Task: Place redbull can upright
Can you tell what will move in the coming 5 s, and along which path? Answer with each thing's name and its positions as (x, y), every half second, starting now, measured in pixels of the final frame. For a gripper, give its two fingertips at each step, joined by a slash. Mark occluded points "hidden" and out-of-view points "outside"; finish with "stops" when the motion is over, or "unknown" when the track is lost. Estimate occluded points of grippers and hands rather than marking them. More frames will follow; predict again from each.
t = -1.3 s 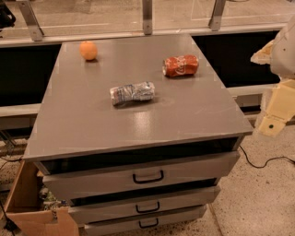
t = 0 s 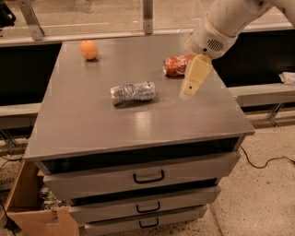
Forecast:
silver Red Bull can: (132, 94) (132, 94) (132, 94) (132, 94) (132, 94) (132, 94) (139, 84) (149, 70) (165, 57) (176, 55) (181, 60)
robot gripper with yellow fingers: (184, 98)/(185, 47) (153, 98)/(158, 52) (130, 103)/(138, 61) (121, 109)/(129, 69) (116, 109)/(121, 80) (114, 103)/(116, 87) (118, 88)/(121, 74) (129, 69)/(132, 56) (151, 52)/(155, 39) (168, 47)/(172, 34) (175, 51)/(180, 38)

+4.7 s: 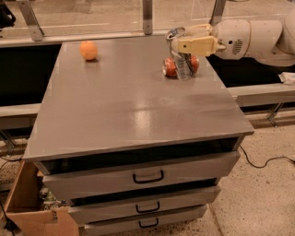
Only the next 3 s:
silver Red Bull can: (180, 54) (181, 63) (183, 73) (185, 79) (187, 81) stops
robot gripper with yellow fingers: (173, 45)/(178, 32) (176, 55)/(181, 42) (178, 64)/(183, 52) (181, 71)/(186, 59) (185, 74)/(190, 62) (192, 79)/(194, 63) (205, 88)/(201, 59)

